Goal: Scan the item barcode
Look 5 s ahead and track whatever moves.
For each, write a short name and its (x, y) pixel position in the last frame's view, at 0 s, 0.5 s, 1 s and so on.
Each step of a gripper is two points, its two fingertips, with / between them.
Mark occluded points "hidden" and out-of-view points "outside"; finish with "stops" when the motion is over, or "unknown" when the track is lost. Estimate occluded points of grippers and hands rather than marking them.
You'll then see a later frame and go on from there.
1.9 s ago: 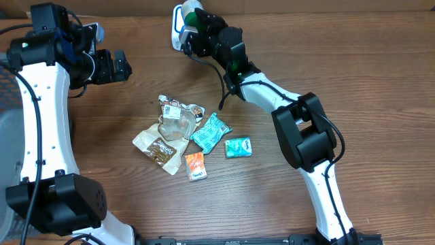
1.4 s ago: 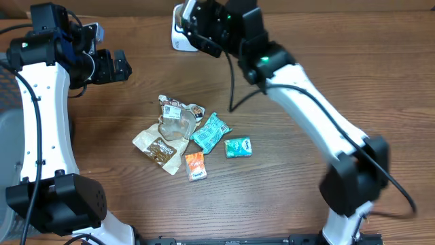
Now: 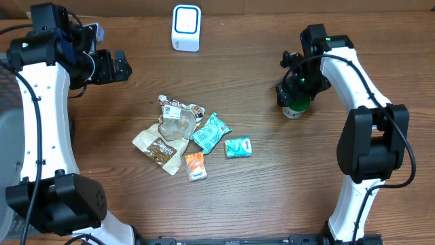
small teal tissue pack: (238, 148) (238, 148) (238, 148) (238, 148) (238, 148) (244, 143) (253, 136) (253, 135) (252, 136) (243, 122) (229, 76)
robot's right gripper: (281, 103)/(306, 92) (276, 67)/(307, 61) (244, 98)/(262, 95) (243, 151)/(243, 151) (232, 165)/(234, 165) (227, 155)/(233, 151) (236, 122)/(244, 120) (256, 133)/(265, 132) (256, 140)/(263, 140) (249, 135)/(249, 135) (233, 68)/(233, 68)

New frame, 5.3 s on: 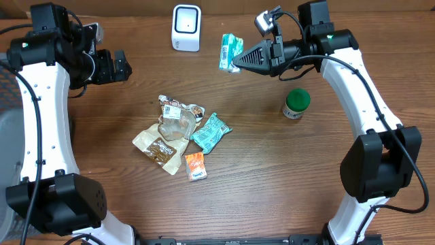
small teal tissue pack: (231, 53) (225, 57) (218, 61) hidden hidden hidden hidden hidden hidden hidden (248, 43)
robot's right gripper: (235, 64)/(235, 64) (234, 63)/(234, 63) (223, 71)/(223, 71) (207, 17)/(207, 17) (193, 3)/(193, 3) (194, 18)/(194, 18) (195, 21)/(195, 21) (196, 22)/(196, 22) (193, 19)/(193, 18) (196, 10)/(196, 10) (246, 34)/(246, 34)

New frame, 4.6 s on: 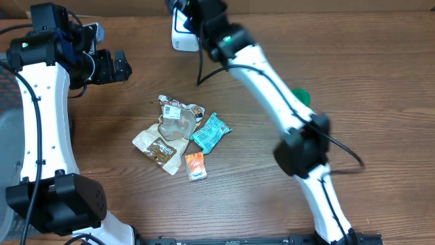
jar with green lid: (296, 103) (296, 103) (296, 103) (298, 103) (311, 103) (321, 102) stops
small teal tissue pack: hidden (248, 43) (261, 96) (277, 114) (288, 114) (298, 114) stops
teal wipes packet: (211, 133) (211, 133) (211, 133) (211, 133) (211, 133) (211, 133) (211, 133) (211, 133) (211, 129) (215, 113) (217, 99)
robot's right gripper: (200, 2)/(201, 2) (259, 54)/(259, 54) (266, 102)/(266, 102) (283, 117)/(283, 117) (292, 114)/(305, 115) (270, 94)/(301, 98) (210, 125)/(225, 126) (190, 148)/(198, 148) (189, 152)/(198, 151) (201, 146)/(209, 146) (237, 106)/(249, 110)

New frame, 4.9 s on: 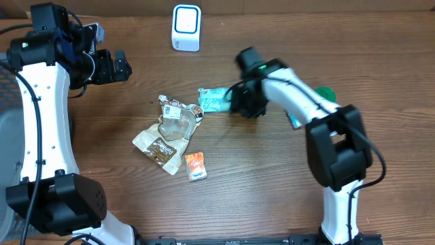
teal wipes packet: (217, 99) (217, 99) (217, 99) (216, 94) (217, 88) (206, 54) (192, 14) hidden hidden (186, 13) (186, 9)
robot's right gripper: (232, 112)/(242, 114) (228, 85)/(243, 89) (227, 88)/(240, 87) (221, 95)/(229, 95) (225, 89)/(226, 89) (230, 43)/(231, 43) (211, 6)/(211, 5) outside (194, 3)/(194, 2) (192, 11)/(192, 10) (192, 11)/(193, 10)

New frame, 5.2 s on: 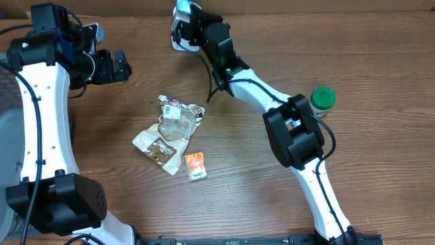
teal wipes packet: (186, 6) (197, 2) (239, 83) (259, 115) (268, 119) stops
small orange tissue pack: (196, 167) (196, 167) (196, 167) (196, 167) (196, 167) (196, 167) (196, 167) (199, 166) (202, 166) (202, 166) (216, 158)
robot's right gripper: (193, 7)/(194, 6) outside (255, 85)/(256, 85) (276, 111)/(276, 111) (262, 115)/(290, 117) (229, 133)/(249, 134) (185, 172)/(189, 171) (194, 179)/(199, 179) (227, 140)/(238, 141) (183, 165)/(195, 162) (193, 173)/(209, 169)

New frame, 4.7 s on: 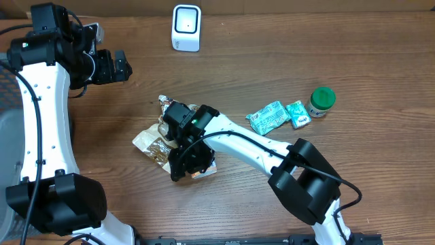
small orange tissue pack: (202, 166) (225, 152) (235, 146) (235, 145) (231, 143) (228, 142) (228, 142) (228, 144) (208, 100) (192, 59) (192, 32)
robot's right gripper: (177, 179)/(191, 173) (207, 167)/(224, 163) (239, 133)/(252, 132) (256, 150)/(264, 149) (238, 135)/(245, 134) (231, 137)/(245, 137) (231, 150)/(241, 150) (235, 152)/(235, 152) (202, 77)/(202, 77) (200, 77)/(200, 77) (203, 83)/(203, 83)

